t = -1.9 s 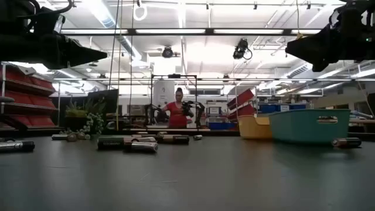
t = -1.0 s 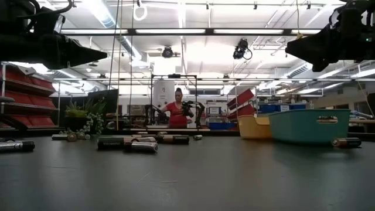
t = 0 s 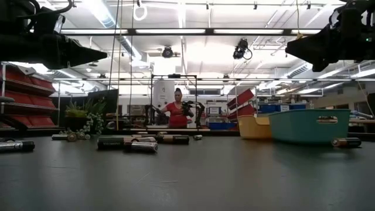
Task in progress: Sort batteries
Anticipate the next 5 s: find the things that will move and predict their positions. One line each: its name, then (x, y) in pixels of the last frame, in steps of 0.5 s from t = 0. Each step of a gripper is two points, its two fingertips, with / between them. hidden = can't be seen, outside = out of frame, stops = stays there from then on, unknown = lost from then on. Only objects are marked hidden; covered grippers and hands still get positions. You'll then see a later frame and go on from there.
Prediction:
left gripper: (107, 55)/(106, 56) (107, 55)/(106, 56) (91, 43)/(106, 48) (73, 18)/(102, 26) (73, 17)/(102, 24) (74, 19)/(102, 26) (100, 27)/(107, 35) (121, 33)/(121, 38) (128, 49)/(128, 53) (130, 57)/(129, 60) (131, 57)/(129, 61)
right gripper: (287, 45)/(285, 51) (287, 45)/(285, 51) (288, 41)/(286, 47) (298, 17)/(292, 26) (296, 24)/(292, 31) (292, 40)/(286, 50) (256, 49)/(248, 57) (208, 83)/(205, 83) (178, 113)/(176, 110) (172, 132)/(169, 129) (175, 144)/(171, 140)

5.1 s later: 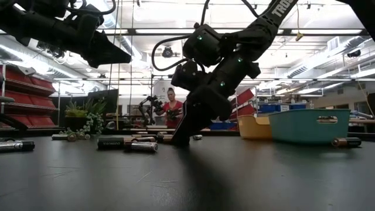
black and copper Duracell battery: (176, 139) (192, 125) (256, 106) hidden hidden hidden hidden hidden hidden hidden hidden
black and copper Duracell battery: (169, 138) (169, 138) (169, 138) (169, 138) (169, 138) (169, 138) (169, 138) (169, 139) (199, 115) (266, 95) hidden
black and copper Duracell battery: (347, 142) (347, 142) (347, 142) (354, 143) (365, 144) (370, 144) stops
right gripper: (176, 146)/(172, 142) (191, 129)/(188, 127) (256, 109)/(253, 107) (296, 102)/(292, 99) (253, 91)/(249, 88) (194, 104)/(191, 101) (166, 132)/(163, 127) (164, 142)/(162, 138) (198, 119)/(195, 116) (268, 96)/(265, 94) (269, 95)/(266, 92)

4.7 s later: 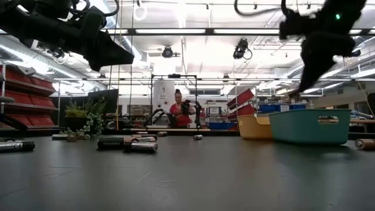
left gripper: (134, 57)/(132, 62) (134, 56)/(133, 61) (135, 55)/(133, 60) (131, 65)/(129, 69) (149, 103)/(148, 105) (163, 129)/(173, 127) (163, 130)/(173, 130) (156, 122)/(171, 125) (158, 131)/(168, 131) (161, 138)/(165, 135) (164, 133)/(167, 130)
right gripper: (301, 92)/(298, 90) (247, 96)/(245, 94) (194, 101)/(192, 98) (164, 106)/(162, 104) (186, 92)/(183, 90) (210, 78)/(208, 75) (211, 72)/(209, 69) (210, 70)/(207, 67) (209, 67)/(206, 63) (209, 67)/(207, 63) (217, 81)/(214, 77)

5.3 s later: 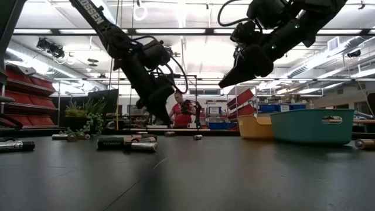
copper-topped battery: (144, 133) (144, 133) (144, 133) (144, 133) (144, 133) (146, 132) (156, 131) (181, 119) (198, 111) (203, 108) (207, 106)
left gripper: (169, 125)/(172, 123) (169, 121)/(173, 121) (146, 123)/(155, 123) (145, 129)/(153, 129) (146, 134)/(152, 133) (146, 134)/(149, 133) (155, 132)/(157, 131) (177, 122)/(179, 120) (193, 114)/(195, 112) (199, 112)/(202, 109) (203, 110)/(206, 108)
right gripper: (221, 88)/(218, 84) (219, 84)/(216, 80) (213, 75)/(211, 72) (212, 73)/(210, 70) (212, 73)/(210, 69) (212, 72)/(210, 69) (208, 108)/(206, 105) (209, 109)/(207, 106) (207, 110)/(207, 106) stops

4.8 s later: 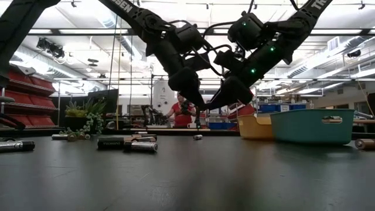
slim copper-topped battery: (141, 133) (141, 133) (141, 133) (141, 133) (141, 133) (141, 133) (141, 133) (141, 133) (144, 133) (148, 133) (151, 134)
left gripper: (203, 110)/(206, 108) (203, 110)/(206, 108) (191, 104)/(194, 102) (179, 98)/(182, 96) (167, 95)/(169, 93) (154, 104)/(156, 103) (142, 126)/(146, 125) (137, 127)/(146, 129) (139, 130)/(146, 131) (142, 133)/(147, 133) (145, 135)/(149, 134)
right gripper: (204, 110)/(207, 104) (209, 110)/(206, 105) (247, 113)/(244, 109) (285, 116)/(282, 113) (302, 110)/(298, 108) (231, 66)/(228, 63) (219, 67)/(216, 63) (217, 66)/(214, 62) stops

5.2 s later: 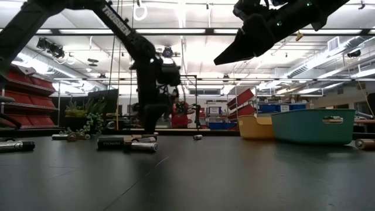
slim copper-topped battery: (151, 134) (152, 134) (152, 134) (152, 134) (157, 127) (170, 109) (183, 91) (203, 79) (204, 77) (207, 71) (207, 70)
left gripper: (148, 135)/(151, 134) (159, 124)/(163, 124) (151, 125)/(158, 125) (150, 131)/(155, 131) (154, 128)/(158, 127) (168, 111)/(171, 109) (181, 94)/(184, 92) (200, 83)/(203, 79) (202, 82)/(204, 78) (205, 76)/(208, 72) (205, 76)/(208, 71)
right gripper: (216, 65)/(214, 61) (215, 62)/(213, 57) (215, 61)/(213, 56) (215, 60)/(212, 56) (214, 66)/(212, 62) (213, 82)/(211, 78) (213, 98)/(210, 95) (207, 88)/(207, 81) (209, 84)/(207, 75) (209, 73)/(204, 64) (208, 72)/(204, 66)

